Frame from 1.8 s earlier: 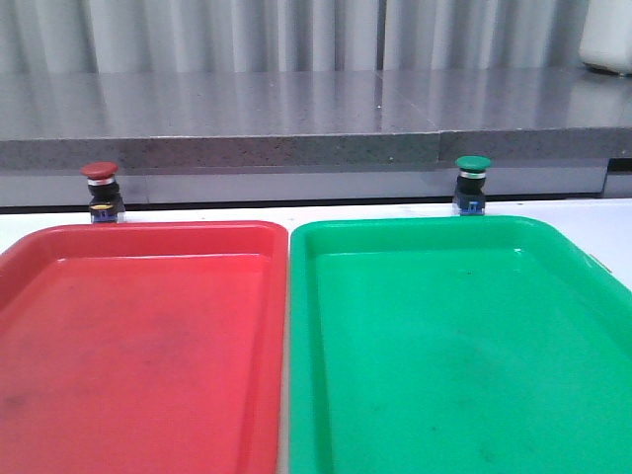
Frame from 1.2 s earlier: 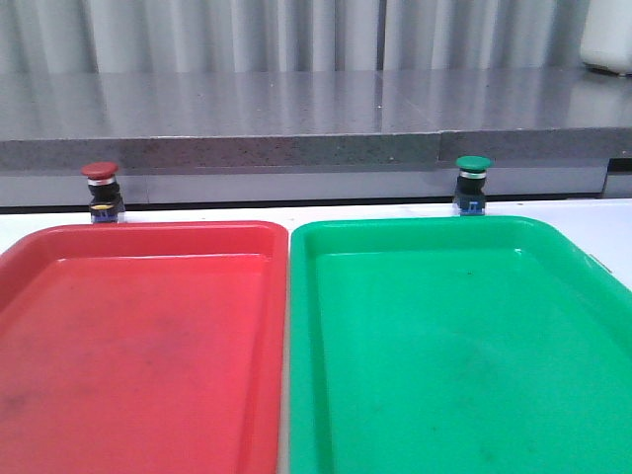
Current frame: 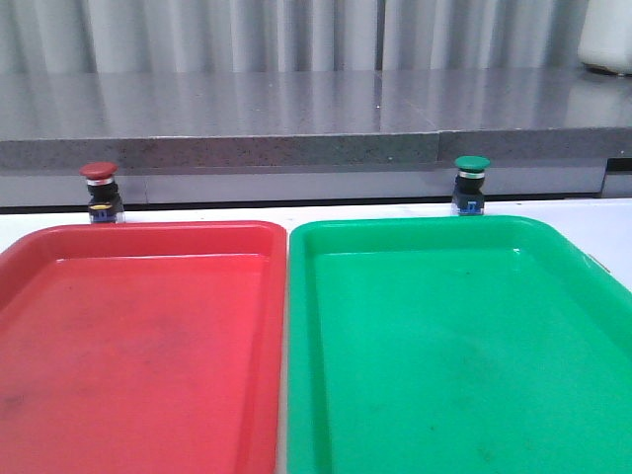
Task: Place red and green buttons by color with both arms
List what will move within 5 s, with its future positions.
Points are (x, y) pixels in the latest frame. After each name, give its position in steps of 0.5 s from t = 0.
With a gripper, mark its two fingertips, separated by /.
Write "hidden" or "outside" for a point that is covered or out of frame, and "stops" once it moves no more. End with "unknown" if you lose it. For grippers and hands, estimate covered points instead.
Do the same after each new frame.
red push button: (103, 194) (103, 194) (103, 194) (103, 194) (103, 194) (102, 193) (95, 183) (103, 252) (104, 289) (104, 306) (103, 306)
robot's left gripper: outside outside outside outside (19, 109)/(85, 107) (74, 161)/(121, 160) (73, 136)/(102, 136) (80, 173)/(116, 176) (94, 249)/(129, 257) (104, 257)/(137, 267) (61, 82)/(98, 87)

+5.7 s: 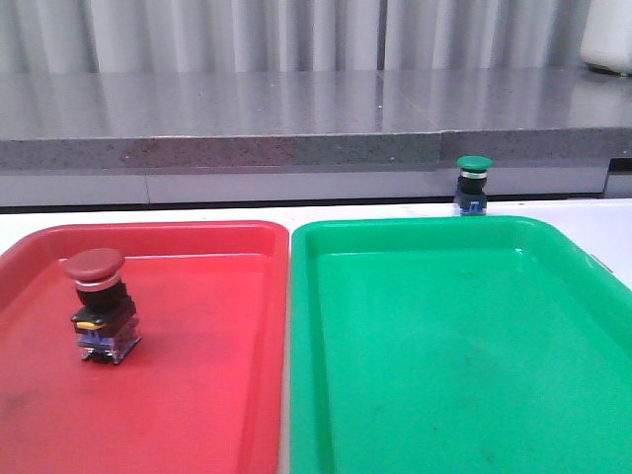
green push button: (471, 187) (471, 187) (471, 187) (471, 187) (471, 187) (475, 172) (482, 148) (482, 187) (479, 261) (480, 287) (480, 287)
robot's right gripper: outside outside outside outside (489, 130)/(559, 127) (439, 177)/(494, 177) (452, 162)/(482, 162) (446, 143)/(483, 142) (437, 269)/(476, 262) (420, 169)/(491, 164) outside

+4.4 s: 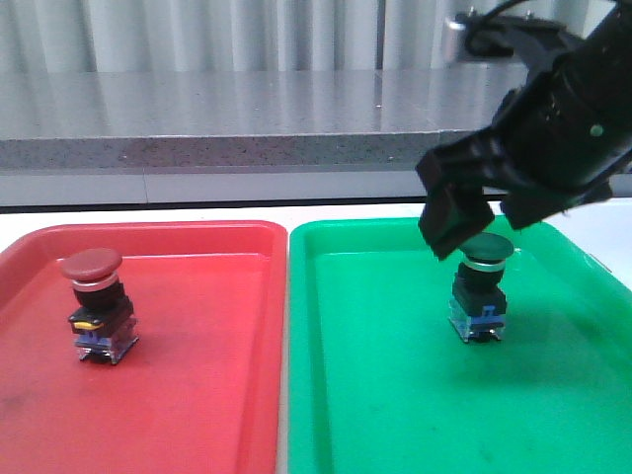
robot's right gripper: (425, 229)/(493, 221) (518, 2)/(539, 4) outside outside stops

